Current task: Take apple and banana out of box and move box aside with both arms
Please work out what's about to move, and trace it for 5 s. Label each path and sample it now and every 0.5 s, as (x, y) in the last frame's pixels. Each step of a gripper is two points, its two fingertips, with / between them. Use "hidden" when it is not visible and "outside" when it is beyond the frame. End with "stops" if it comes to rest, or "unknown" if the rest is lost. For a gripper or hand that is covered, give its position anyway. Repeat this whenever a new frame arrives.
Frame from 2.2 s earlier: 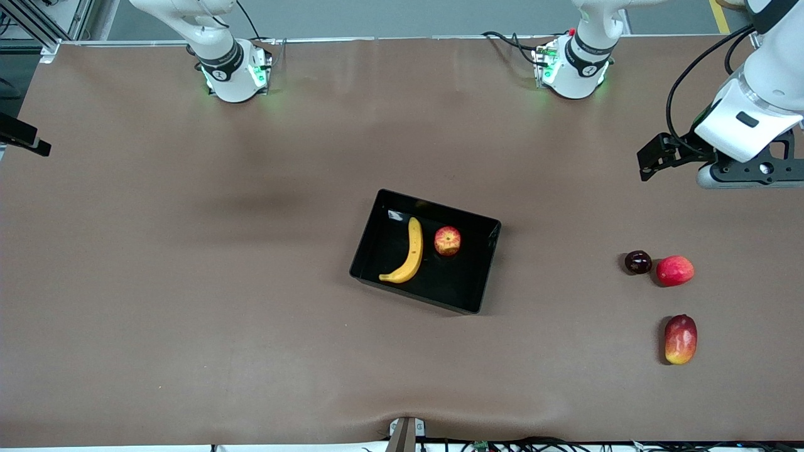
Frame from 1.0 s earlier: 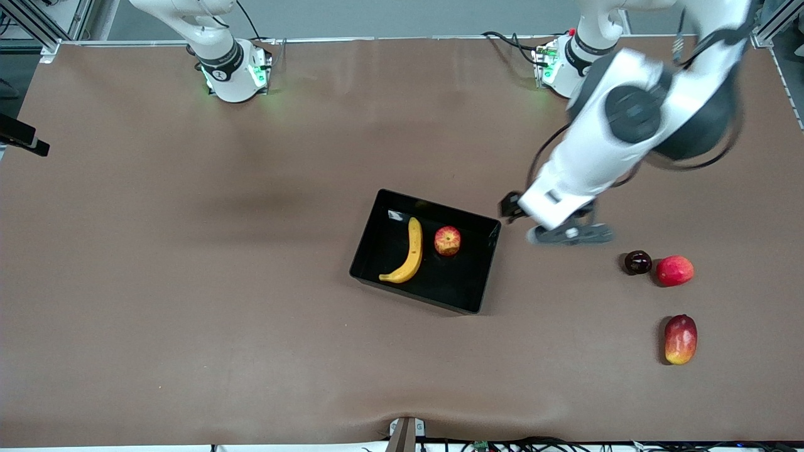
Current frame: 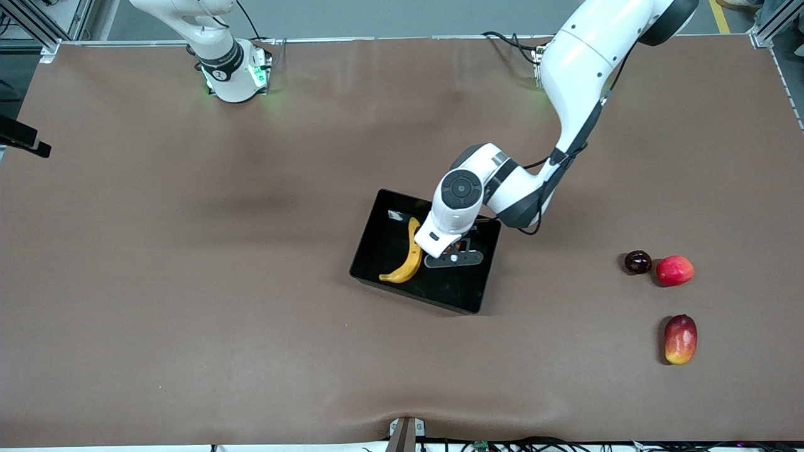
red-yellow apple: (447, 241) (447, 241) (449, 243) (483, 254) (548, 275) (586, 289) stops
robot's left gripper: (426, 242)/(459, 239) (425, 240)/(457, 237) (432, 242)/(457, 240) (446, 256)/(475, 253) (544, 280)/(575, 278) (576, 288)/(604, 285) (579, 289)/(608, 286) (582, 294)/(619, 290) (490, 254)/(530, 255) (409, 232)/(446, 237) (389, 237)/(422, 240)
robot's right gripper: outside/(48, 152) (5, 156)/(54, 156) (13, 161)/(60, 162) (18, 162)/(65, 163) stops

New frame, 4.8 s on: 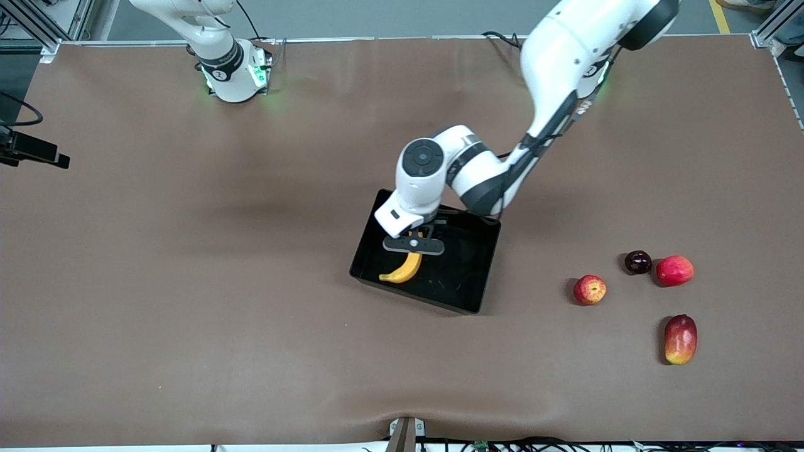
yellow banana: (407, 254) (407, 254) (400, 253) (399, 256) (430, 272) (515, 296) (607, 315) (632, 326) stops
black rectangular box: (425, 251) (425, 251) (425, 251) (425, 252) (425, 252) (425, 252) (425, 252) (425, 253) (426, 255) (401, 258) (281, 251)
robot's left gripper: (396, 235)/(431, 238) (390, 241)/(423, 245) (397, 240)/(413, 243) (400, 245)/(412, 247) (417, 254)/(431, 255) (523, 281)/(540, 284) (634, 303)/(650, 308) (634, 320)/(649, 325) (630, 323)/(650, 329) (642, 322)/(685, 329) (681, 280)/(732, 282)
robot's right gripper: (20, 161)/(67, 163) (20, 161)/(66, 163) (22, 158)/(68, 160) (24, 158)/(70, 159) (53, 151)/(99, 155) (176, 173)/(220, 179) (289, 212)/(327, 222) (346, 234)/(376, 242) (365, 244)/(371, 246) (340, 247)/(341, 248) (219, 244)/(221, 245)

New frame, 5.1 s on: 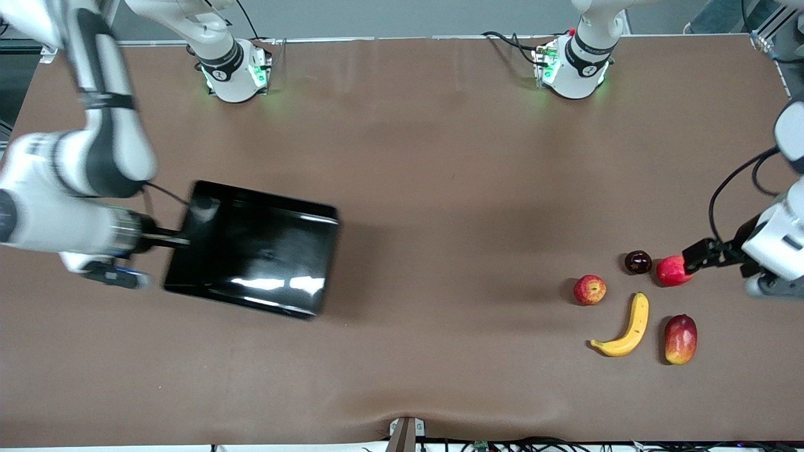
black rectangular box: (251, 249) (179, 233) (175, 231) (182, 231) stops
robot's left gripper: (687, 270)/(740, 273) (689, 237)/(744, 240) (661, 218)/(715, 220) (663, 203)/(715, 204) (655, 201)/(706, 202) (651, 201)/(702, 203) (651, 202)/(702, 202) (645, 199)/(695, 199) (650, 198)/(701, 197) (654, 193)/(706, 193) (663, 178)/(718, 177)
robot's right gripper: (186, 240)/(188, 241) (106, 231)/(107, 231) (124, 231)/(128, 232) (75, 250)/(105, 249) (54, 247)/(98, 243) (35, 162)/(83, 159) (28, 117)/(79, 119) (29, 126)/(80, 128) stops

